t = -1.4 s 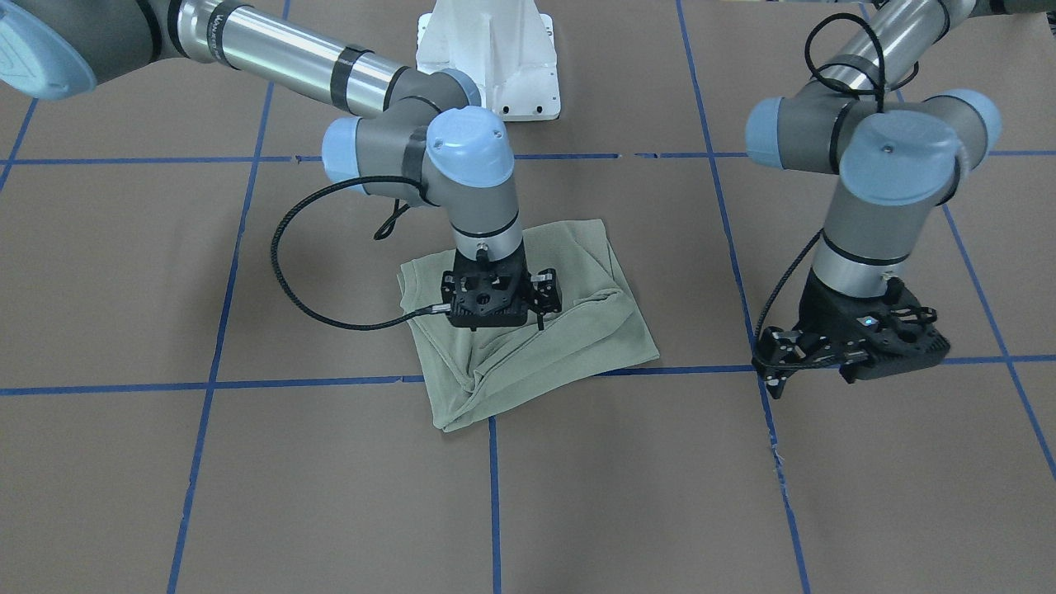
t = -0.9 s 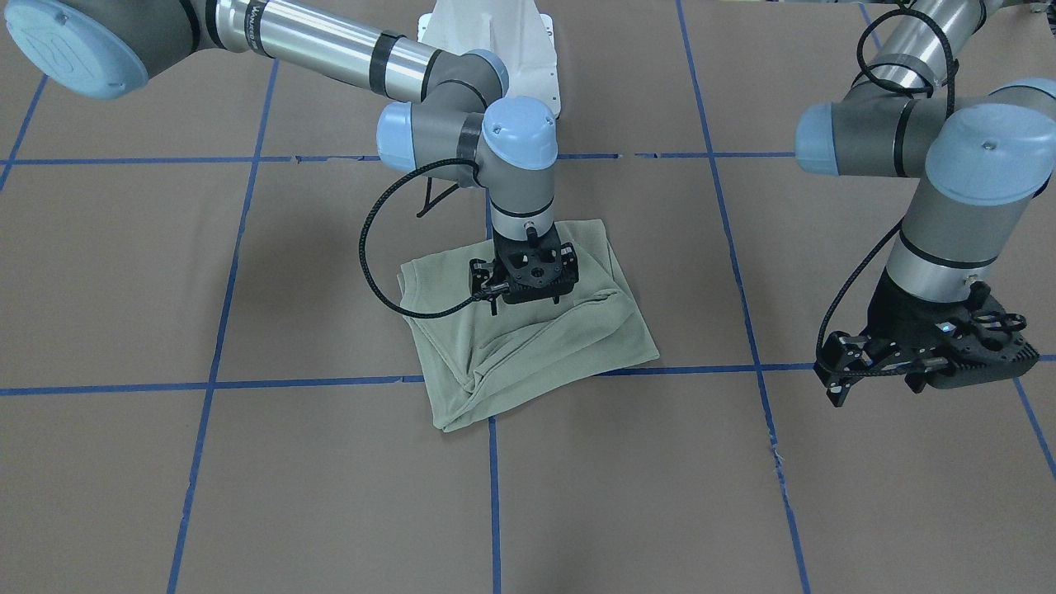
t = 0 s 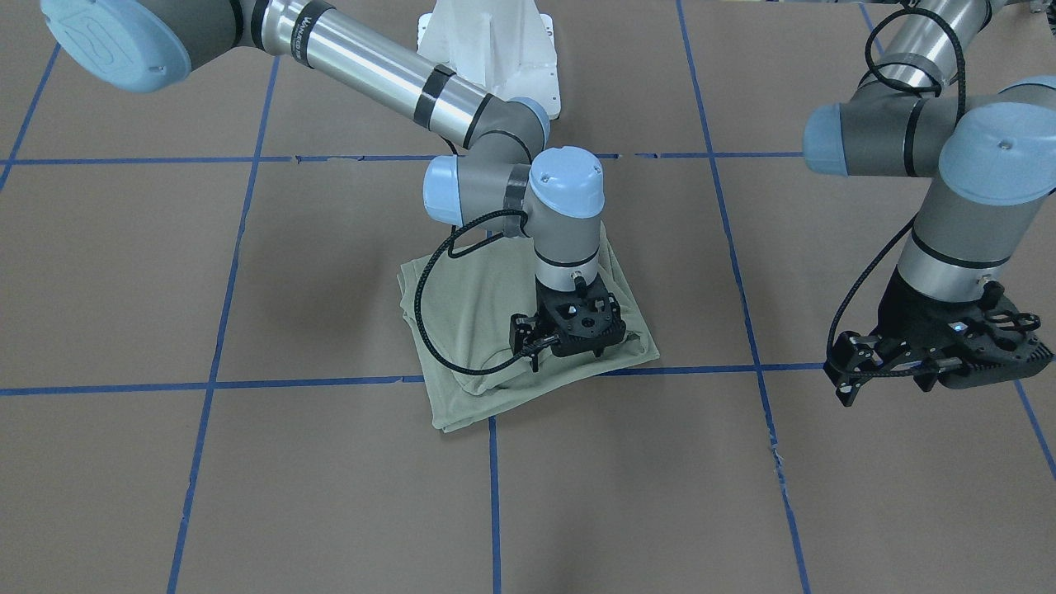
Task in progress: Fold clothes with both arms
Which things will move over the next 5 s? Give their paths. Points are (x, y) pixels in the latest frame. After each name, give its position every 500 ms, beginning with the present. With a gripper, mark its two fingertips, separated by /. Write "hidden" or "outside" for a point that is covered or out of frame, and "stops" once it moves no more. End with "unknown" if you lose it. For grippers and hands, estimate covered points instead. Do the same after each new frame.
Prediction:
robot's left gripper: (917, 387)/(844, 400) (920, 385)/(848, 397) (936, 382)/(863, 387) outside/(1018, 362) outside outside outside outside outside outside outside
robot's right gripper: (592, 354)/(536, 368) (610, 378)/(551, 393) (569, 386)/(505, 402) (359, 369)/(279, 388) (69, 337)/outside outside outside outside outside outside outside

